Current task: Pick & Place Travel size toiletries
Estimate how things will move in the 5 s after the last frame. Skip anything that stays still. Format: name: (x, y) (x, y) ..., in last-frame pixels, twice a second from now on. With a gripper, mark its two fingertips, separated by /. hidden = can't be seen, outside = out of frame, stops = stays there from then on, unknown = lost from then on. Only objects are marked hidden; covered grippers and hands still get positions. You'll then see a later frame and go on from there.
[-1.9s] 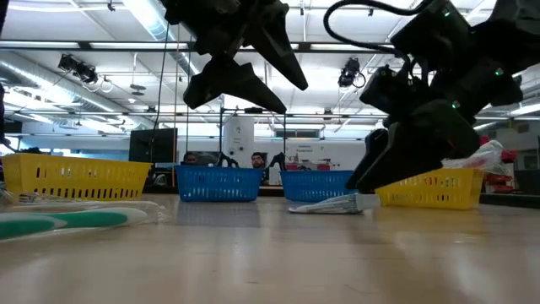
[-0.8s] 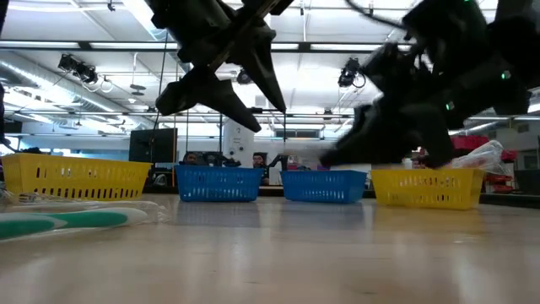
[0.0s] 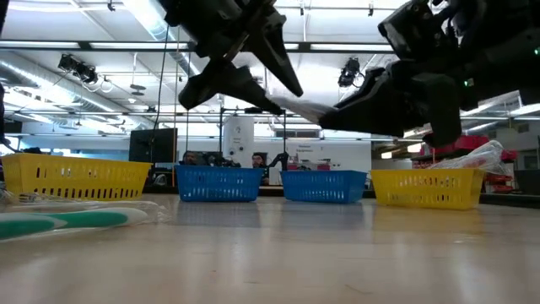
small white toothpaste tube: (306, 110) (310, 106) (303, 128) (270, 203) (267, 202) (267, 202) (267, 202) (267, 202) (271, 202) (277, 202) (267, 197)
robot's left gripper: (282, 113)/(300, 95) (293, 102)/(301, 94) (289, 107)/(296, 100) (277, 124)/(277, 124) (274, 123)/(279, 120) (269, 130)/(279, 123) (256, 139)/(269, 131) (245, 183)/(259, 182) (244, 195)/(258, 197) (246, 212)/(257, 216) (246, 214)/(253, 216)
robot's right gripper: (322, 125)/(320, 122) (319, 117)/(318, 114) (318, 119)/(317, 116) (326, 150)/(327, 143) (332, 160)/(330, 155) (330, 158)/(328, 157) stops

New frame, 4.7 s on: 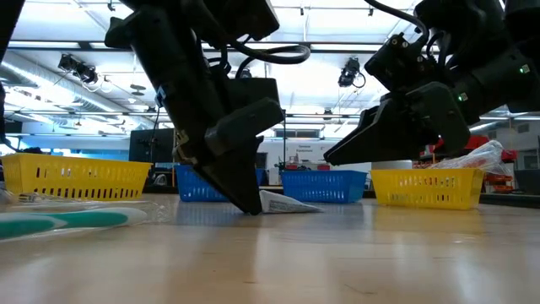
small white toothpaste tube: (280, 203) (259, 193) (227, 150) (210, 158) (208, 177) (208, 186) stops
robot's left gripper: (247, 214)/(254, 216) (233, 199)/(238, 200) (206, 135)/(210, 135) (200, 156)/(202, 157) (188, 167)/(191, 170) (212, 123)/(217, 119) (160, 132)/(153, 128) (136, 129)/(124, 128) (126, 140)/(114, 140) (120, 155)/(105, 155) (88, 181)/(72, 185)
robot's right gripper: (330, 160)/(326, 159) (330, 161)/(326, 159) (329, 160)/(325, 158) (329, 162)/(324, 161) (329, 162)/(324, 161) (329, 162)/(324, 162) (331, 165)/(326, 165) (333, 160)/(326, 161) (344, 122)/(331, 135) (359, 107)/(341, 122) (359, 108)/(342, 122)

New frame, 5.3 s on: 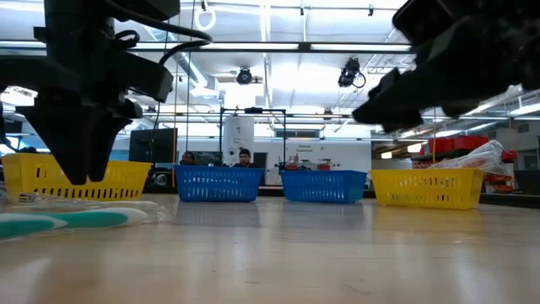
small clear toiletry packet: (61, 200) (61, 200) (61, 200) (61, 200) (82, 199) (210, 140) (275, 95) (316, 57) stops
robot's left gripper: (97, 181)/(81, 185) (107, 181)/(93, 184) (115, 184)/(104, 184) (97, 208)/(81, 211) (107, 211)/(102, 212) (229, 147)/(229, 146) (321, 50)/(325, 47) (329, 34)/(333, 31) (328, 33)/(333, 29) (326, 36)/(331, 33) (324, 41)/(331, 36)
robot's right gripper: (377, 108)/(354, 121) (438, 89)/(409, 102) (441, 94)/(413, 107) (438, 93)/(414, 105) (436, 93)/(415, 105) (402, 94)/(388, 103) (352, 38)/(347, 66) (315, 40)/(317, 62) (309, 49)/(309, 61) (308, 56)/(308, 61) (309, 62)/(309, 66)

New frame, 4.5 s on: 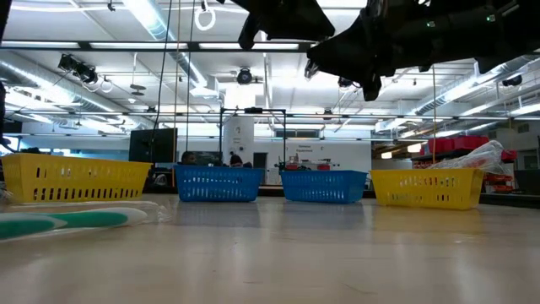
small clear toiletry packet: (317, 57) (317, 61) (329, 83) (336, 135) (330, 167) hidden hidden hidden hidden hidden hidden
wrapped green and white toothbrush: (64, 221) (64, 221) (64, 221) (64, 221) (64, 221) (64, 221) (64, 221) (64, 221) (64, 221) (64, 223) (138, 182)
robot's left gripper: (326, 36)/(331, 33) (324, 41)/(331, 36) (299, 74)/(315, 68) (291, 90)/(307, 84) (291, 95)/(306, 90) (291, 96)/(305, 91) (278, 111)/(288, 95) (126, 139)/(133, 121) (95, 200)/(98, 186) (96, 241)/(86, 244) (178, 199)/(179, 199)
robot's right gripper: (308, 56)/(308, 61) (309, 62)/(309, 66) (321, 87)/(323, 89) (331, 142)/(333, 144) (325, 178)/(328, 179) (319, 181)/(331, 181) (314, 134)/(319, 138) (355, 130)/(346, 138) (358, 127)/(348, 137) (351, 121)/(342, 131) (333, 78)/(316, 96)

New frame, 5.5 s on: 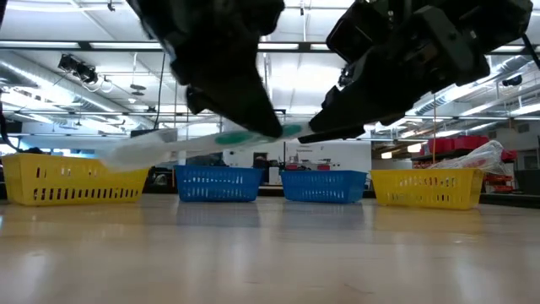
wrapped green and white toothbrush: (211, 142) (228, 139) (229, 140) (236, 154) (269, 173) (348, 135) (403, 118) (425, 135) (447, 151) (459, 159) (464, 162)
robot's left gripper: (275, 138)/(276, 137) (298, 128)/(299, 126) (297, 128)/(299, 126) (292, 135)/(300, 130) (287, 140)/(299, 132) (264, 119)/(277, 112) (237, 94)/(247, 87) (238, 94)/(248, 88) (239, 94)/(249, 88) (240, 92)/(250, 87) (230, 96)/(237, 91)
robot's right gripper: (315, 128)/(302, 138) (306, 126)/(299, 133) (303, 130)/(302, 131) (305, 140)/(305, 141) (321, 165)/(320, 166) (392, 113)/(391, 114) (444, 90)/(444, 91) (465, 117)/(466, 117) (457, 135)/(458, 135) (450, 145)/(455, 147) (410, 101)/(416, 109)

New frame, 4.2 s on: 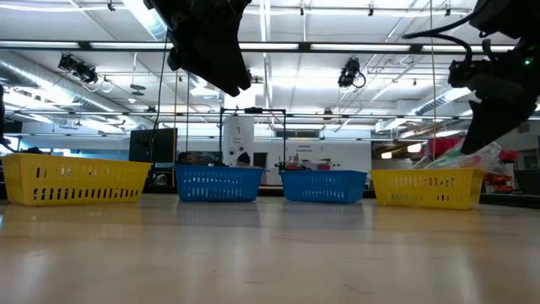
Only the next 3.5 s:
wrapped green and white toothbrush: (456, 158) (461, 160) (466, 163) stops
robot's left gripper: (239, 94)/(249, 88) (240, 92)/(249, 87) (218, 56)/(225, 47) (176, 10)/outside (142, 19)/(134, 3) (129, 33)/(121, 21) (126, 31)/(115, 18) (137, 66)/(127, 54)
robot's right gripper: (464, 151)/(466, 151) (440, 131)/(447, 135) (400, 78)/(401, 87) (400, 40)/(398, 48) (419, 52)/(416, 59) (438, 57)/(434, 64) (440, 65)/(436, 71) (440, 66)/(432, 74)

